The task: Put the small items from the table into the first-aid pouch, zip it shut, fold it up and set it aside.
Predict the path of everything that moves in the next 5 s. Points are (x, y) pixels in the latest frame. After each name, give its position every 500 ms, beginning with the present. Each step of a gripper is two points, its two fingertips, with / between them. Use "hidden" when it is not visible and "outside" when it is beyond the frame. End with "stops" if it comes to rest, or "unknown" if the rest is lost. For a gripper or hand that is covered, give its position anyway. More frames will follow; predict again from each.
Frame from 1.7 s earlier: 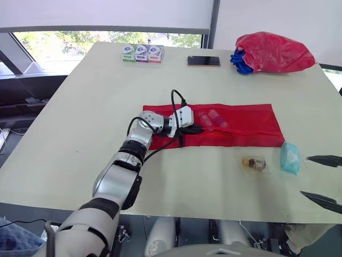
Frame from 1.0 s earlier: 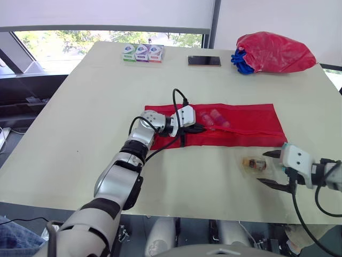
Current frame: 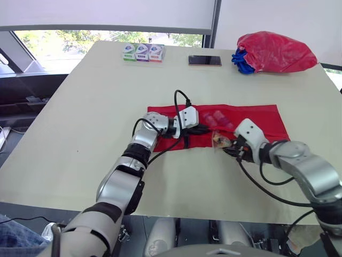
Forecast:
red first-aid pouch: (216, 127) (220, 132) (222, 134) (222, 134) (221, 133) (220, 132) (206, 129) (195, 128) (189, 129) (183, 130) (180, 130)
small wrapped brown bottle: (222, 141) hidden hidden (217, 130) (217, 127) (214, 125) (198, 124) hidden hidden hidden hidden
teal packet: hidden (294, 159) (295, 159) (295, 160) (294, 160) (293, 159) (288, 160) (286, 161) (287, 162) stops
green ring zipper pull: hidden (157, 146) (157, 146) (157, 145) (156, 144) (154, 143) hidden hidden hidden (112, 125) (111, 125)
left gripper: (209, 128)/(210, 131) (216, 134)/(216, 136) (217, 135)/(217, 137) (217, 135)/(217, 137) (217, 135)/(217, 137) (214, 134)/(214, 137) (195, 133)/(195, 135) (191, 131)/(192, 137) (202, 130)/(202, 142) (213, 128)/(213, 148) (220, 129)/(220, 146)
right gripper: (227, 141)/(223, 149) (221, 133)/(217, 138) (219, 131)/(213, 136) (225, 138)/(213, 147) (222, 136)/(217, 140) (220, 136)/(216, 138) (259, 146)/(248, 154) (282, 150)/(266, 164) (287, 150)/(269, 167) (292, 150)/(272, 171) (296, 150)/(274, 173)

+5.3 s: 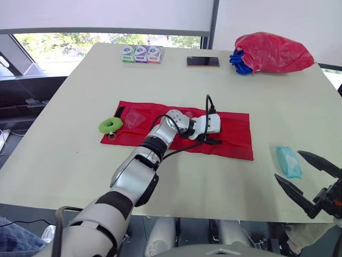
red first-aid pouch: (179, 130) (177, 126) (180, 125) (181, 125) (181, 125) (182, 126) (186, 128) (193, 131) stops
teal packet: (289, 163) (289, 163) (289, 163) (283, 159) (264, 150) (241, 144) (239, 138) (244, 129) (246, 128) (246, 128) (243, 127)
green ring zipper pull: (111, 125) (110, 127) (112, 127) (113, 127) (114, 127) (115, 127) (119, 128) (124, 129) (126, 131) (126, 133) hidden
left gripper: (223, 130)/(222, 142) (222, 132)/(222, 134) (226, 128)/(227, 131) (227, 127)/(228, 130) (228, 128)/(229, 130) (230, 130)/(231, 132) (234, 133)/(235, 136) (240, 136)/(240, 138) (244, 133)/(245, 136) (248, 127)/(249, 142) (206, 126)/(205, 151)
right gripper: (297, 151)/(275, 173) (299, 151)/(276, 173) (305, 161)/(279, 166) (293, 164)/(277, 168) (272, 156)/(266, 159) (249, 149)/(244, 152) (245, 143)/(241, 146) (251, 136)/(244, 139) (261, 141)/(247, 144) (281, 150)/(267, 151) (264, 151)/(257, 152)

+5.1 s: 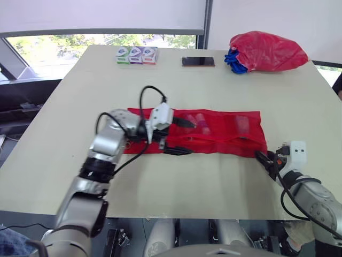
red first-aid pouch: (193, 132) (234, 142) (260, 149) (269, 151) (269, 151) (269, 151) (269, 151) (270, 150) stops
small wrapped brown bottle: (186, 130) (227, 139) (255, 145) (265, 147) stops
teal packet: (243, 127) (285, 137) (314, 144) (324, 147) stops
green ring zipper pull: hidden (170, 147) (190, 151) (199, 153) (199, 153) (200, 153) (201, 153) (202, 151) (202, 149) (203, 148) (204, 146)
left gripper: (196, 126)/(194, 152) (183, 122)/(182, 151) (178, 122)/(178, 150) (172, 128)/(177, 149) (184, 138)/(188, 145) (201, 137)/(200, 140) (207, 132)/(202, 139) (210, 136)/(206, 142) (210, 139)/(209, 142) (210, 136)/(209, 139) (210, 130)/(209, 133)
right gripper: (260, 150)/(255, 152) (309, 161)/(306, 163) (332, 165)/(330, 167) (321, 149)/(309, 162) (294, 135)/(277, 157) (279, 132)/(263, 156) (274, 132)/(257, 156) (270, 132)/(253, 156) (266, 133)/(249, 157) stops

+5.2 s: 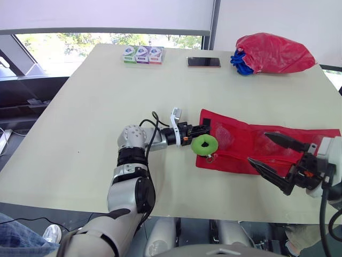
red first-aid pouch: (271, 148) (271, 148) (271, 148) (270, 148) (266, 146) (262, 145) (247, 143) (222, 140) (219, 138) stops
small wrapped brown bottle: (267, 146) hidden (267, 146) (266, 146) hidden (256, 142) (240, 140) (215, 137) stops
teal packet: (325, 148) (325, 148) (325, 148) (325, 148) (320, 145) (313, 142) (298, 139) (274, 136) stops
green ring zipper pull: (205, 145) (204, 146) (204, 147) (204, 145) (220, 141) (250, 148) (287, 152) (331, 154) (313, 152) (311, 152) (309, 151)
left gripper: (211, 128)/(209, 131) (210, 129)/(209, 132) (210, 129)/(209, 132) (210, 129)/(209, 131) (204, 128)/(203, 130) (196, 129)/(195, 132) (183, 129)/(181, 132) (159, 129)/(158, 131) (157, 125)/(155, 127) (150, 113)/(157, 123) (164, 111)/(167, 130)
right gripper: (264, 133)/(247, 157) (226, 130)/(213, 156) (205, 144)/(196, 168) (203, 146)/(199, 157) (220, 143)/(216, 147) (248, 148)/(245, 151) (284, 151)/(280, 154) (328, 154)/(324, 156) (331, 155)/(306, 157) (308, 168)/(287, 165) (295, 161)/(282, 157)

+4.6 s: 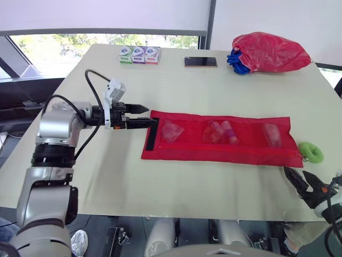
red first-aid pouch: (221, 139) (220, 138) (219, 138) (232, 141) (230, 143) (211, 145) (211, 145) (211, 145) (211, 145) (211, 144) (208, 144)
small wrapped brown bottle: (214, 136) (213, 136) (212, 136) (222, 138) (232, 144) hidden hidden hidden hidden hidden hidden
teal packet: (273, 135) (271, 134) (270, 134) (281, 135) (271, 124) hidden hidden hidden hidden hidden hidden
green ring zipper pull: (311, 153) (309, 151) (307, 149) (310, 142) (287, 117) (223, 137) (204, 148) (204, 148) (205, 148) (205, 149) (202, 149)
left gripper: (149, 110)/(157, 122) (167, 111)/(170, 132) (186, 113)/(183, 141) (189, 113)/(185, 142) (183, 110)/(180, 138) (179, 114)/(178, 140) (169, 127)/(173, 146) (160, 139)/(169, 142) (166, 134)/(171, 135) (170, 137)/(173, 139) (164, 140)/(166, 142)
right gripper: (302, 171)/(284, 167) (293, 158)/(282, 155) (284, 146)/(279, 143) (299, 149)/(295, 148) (273, 137)/(270, 139) (230, 150)/(227, 159) (221, 131)/(214, 159) (239, 112)/(230, 142) (237, 108)/(227, 140) (229, 113)/(222, 142) (223, 121)/(219, 133)

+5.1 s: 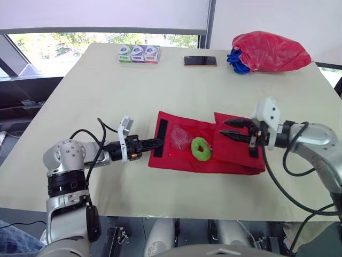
red first-aid pouch: (207, 144) (212, 140) (216, 136) (225, 134) (234, 139) (239, 141) (242, 142) (246, 143) stops
green ring zipper pull: (201, 149) (205, 144) (208, 139) hidden hidden hidden hidden hidden hidden hidden hidden
left gripper: (162, 141)/(164, 142) (177, 127)/(178, 129) (192, 114)/(192, 116) (215, 110)/(215, 112) (235, 123)/(235, 125) (248, 128)/(249, 130) (260, 131)/(261, 133) (261, 128)/(268, 148) (265, 133)/(266, 158) (265, 143)/(265, 157) (264, 157)/(265, 161)
right gripper: (222, 122)/(219, 131) (218, 131)/(215, 137) (214, 139)/(212, 142) (223, 139)/(223, 141) (277, 137)/(275, 139) (301, 139)/(291, 149) (315, 143)/(296, 161) (312, 146)/(293, 163) (309, 148)/(290, 165) (309, 151)/(290, 169) (309, 153)/(292, 171)

